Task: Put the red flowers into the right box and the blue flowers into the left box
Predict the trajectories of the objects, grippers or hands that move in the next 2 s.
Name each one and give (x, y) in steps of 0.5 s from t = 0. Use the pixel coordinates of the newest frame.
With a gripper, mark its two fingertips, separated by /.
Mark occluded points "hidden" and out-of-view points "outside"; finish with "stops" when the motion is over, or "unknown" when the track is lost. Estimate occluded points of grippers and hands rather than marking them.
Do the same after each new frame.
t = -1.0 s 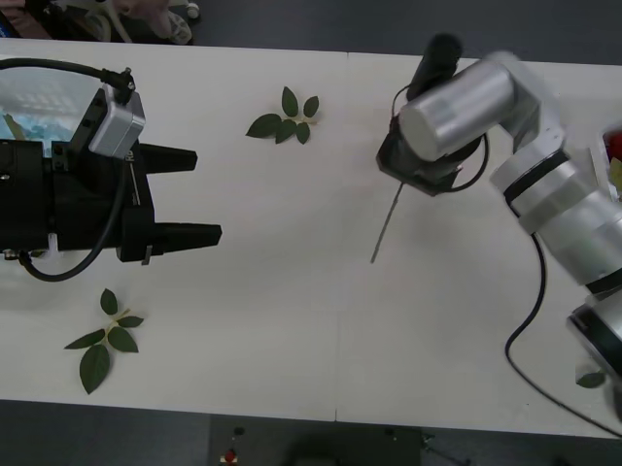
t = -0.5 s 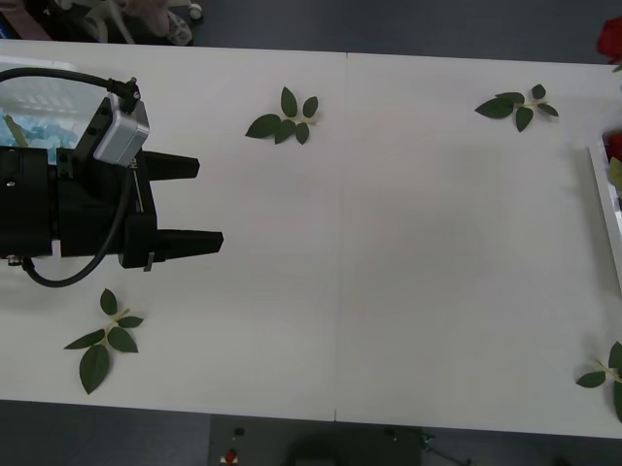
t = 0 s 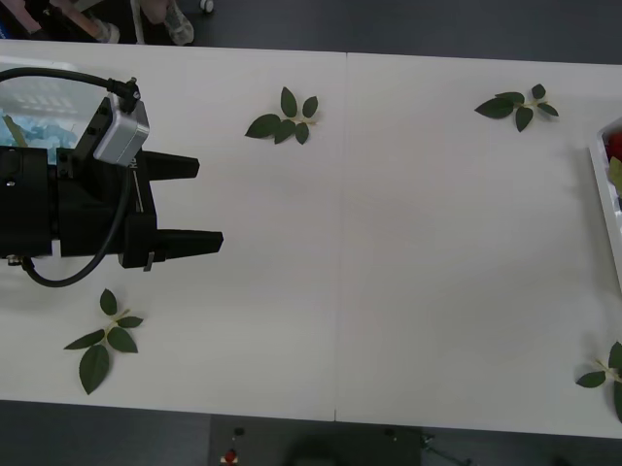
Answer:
robot's right gripper: outside outside (571, 137)/(597, 111) (478, 221)/(498, 172) (470, 250)/(477, 197)

